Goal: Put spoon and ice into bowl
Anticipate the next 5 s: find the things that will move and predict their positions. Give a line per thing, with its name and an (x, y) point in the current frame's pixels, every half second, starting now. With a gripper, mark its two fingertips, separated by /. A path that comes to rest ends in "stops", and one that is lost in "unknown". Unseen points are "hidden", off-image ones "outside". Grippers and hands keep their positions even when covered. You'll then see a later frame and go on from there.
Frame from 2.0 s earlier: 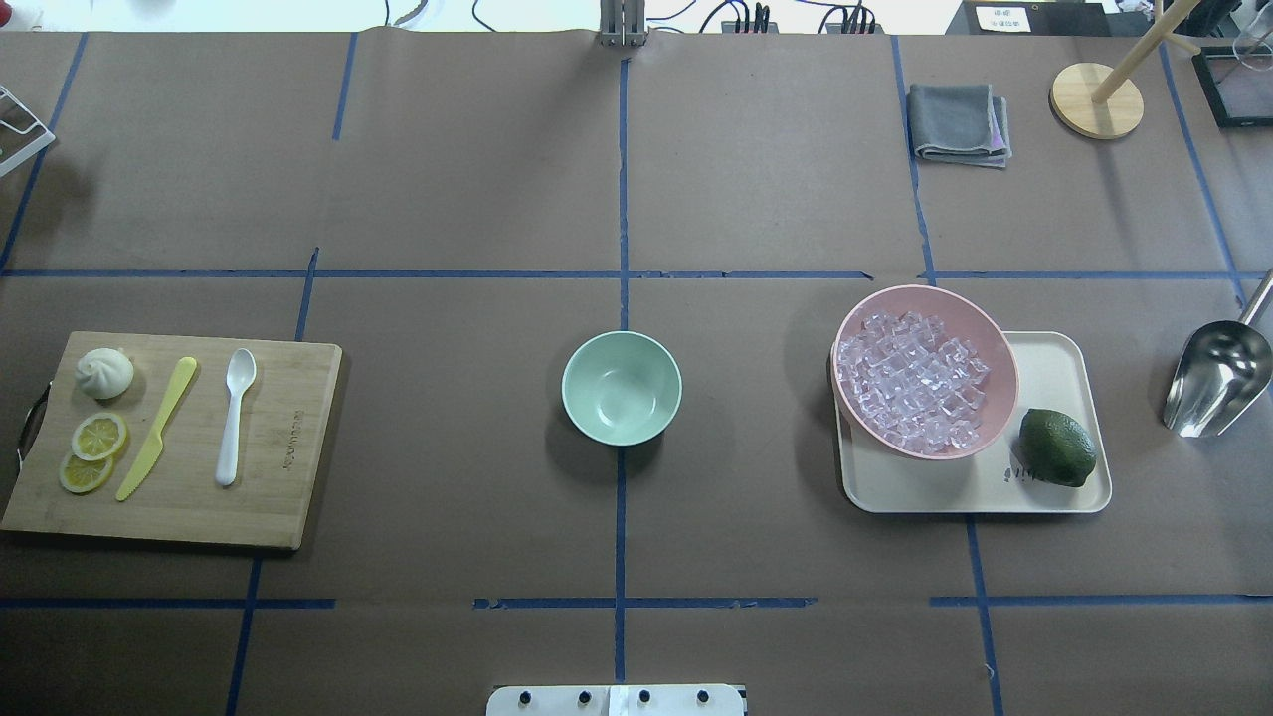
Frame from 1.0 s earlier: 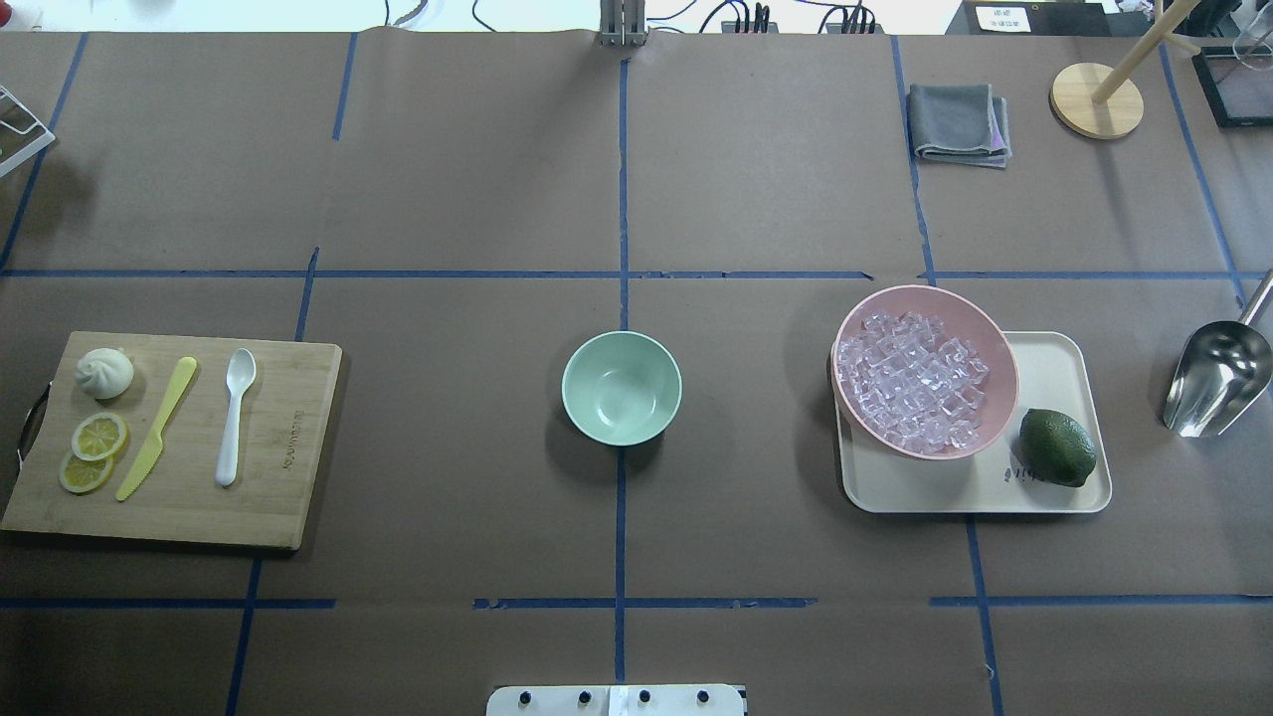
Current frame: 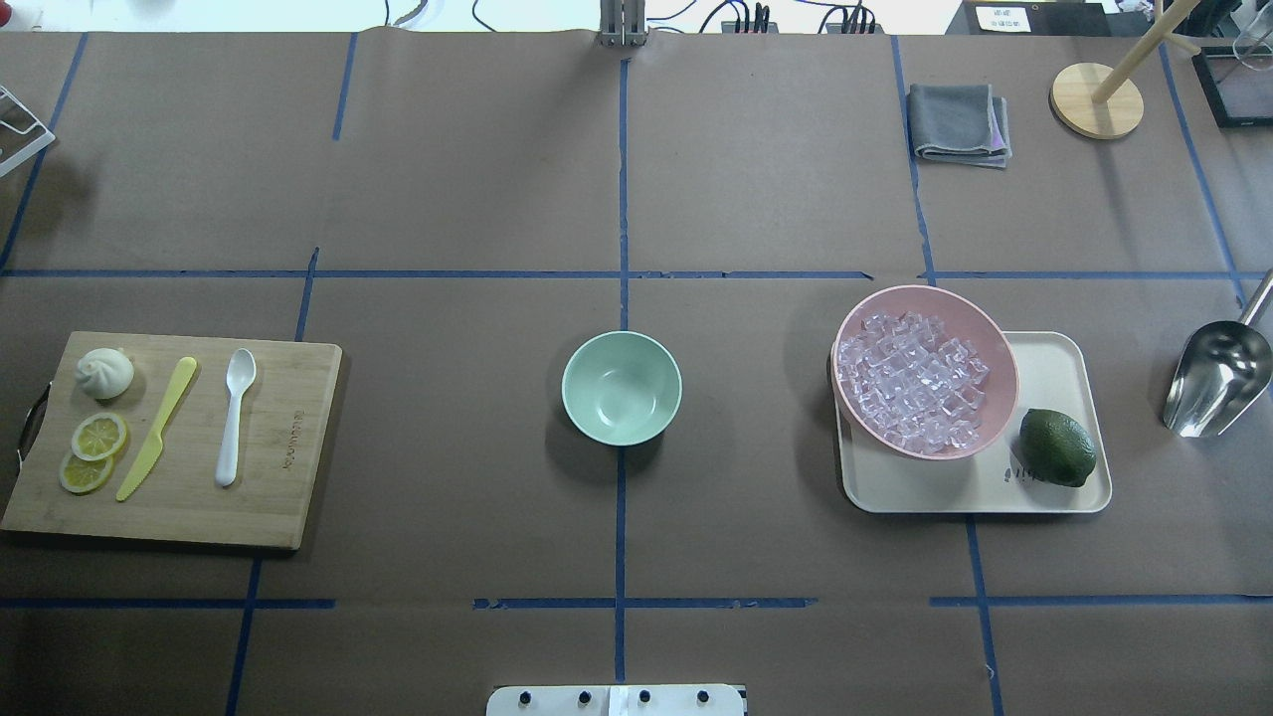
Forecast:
white plastic spoon: (235, 414) (235, 414) (235, 414) (235, 414) (235, 414) (235, 414) (235, 414) (235, 414) (243, 414) (263, 404) (286, 393)
robot's left gripper: outside outside outside outside (117, 391)/(187, 399) (192, 403)/(263, 410) (209, 423)/(276, 428) (228, 431)/(262, 433) (239, 431)/(254, 432) (246, 428)/(260, 429) (273, 415)/(287, 416)

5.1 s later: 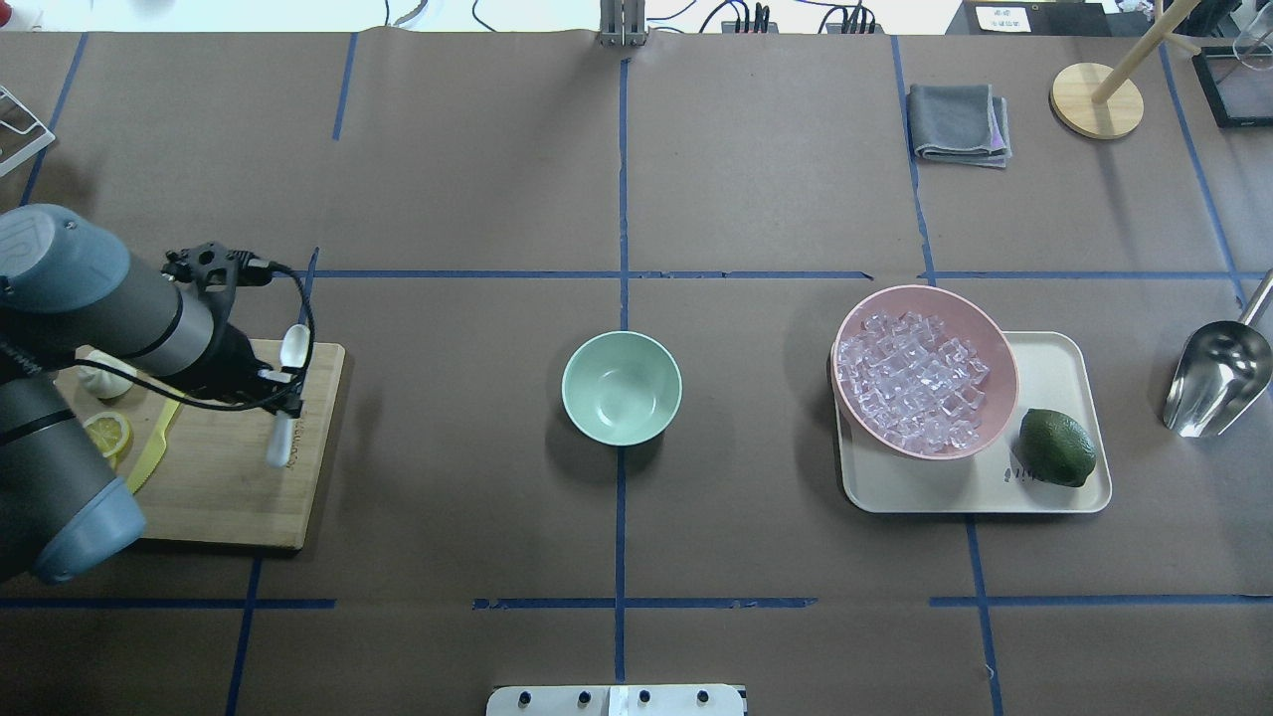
white plastic spoon: (288, 392) (458, 369) (528, 383) (584, 403) (621, 416) stops
robot's left gripper: (286, 410)/(300, 411) (455, 387)/(469, 386) (580, 380)/(595, 379) (608, 407)/(623, 406) (590, 405)/(641, 401) (534, 412)/(593, 408) (513, 415)/(572, 412) (510, 411)/(570, 408) stops
robot's right gripper: outside outside outside outside outside (1269, 331)/outside (1022, 303)/(1092, 318) (934, 313)/(1007, 347) (900, 345)/(969, 380) (894, 359)/(958, 389) (916, 369)/(940, 380)

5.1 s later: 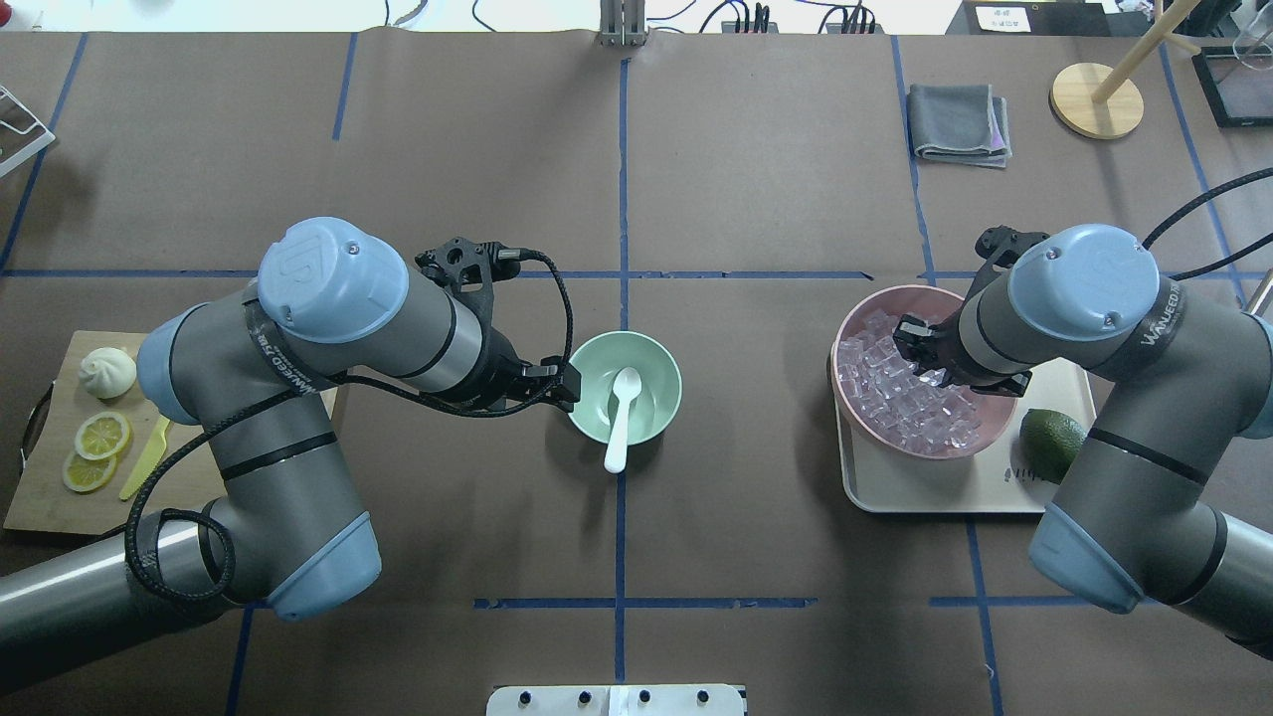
clear ice cube: (933, 376) (846, 349) (706, 377) (632, 391) (609, 395) stops
robot's left gripper: (505, 407)/(567, 404) (502, 404)/(566, 401) (444, 391)/(521, 386) (376, 382)/(454, 374) (254, 366)/(332, 364) (62, 353)/(139, 370) outside outside outside outside outside
robot's right gripper: (918, 368)/(940, 379) (840, 342)/(861, 351) (693, 376)/(713, 386) (615, 383)/(633, 393) (633, 359)/(688, 390) (837, 269)/(917, 309) (1157, 269)/(1243, 278) outside outside stops

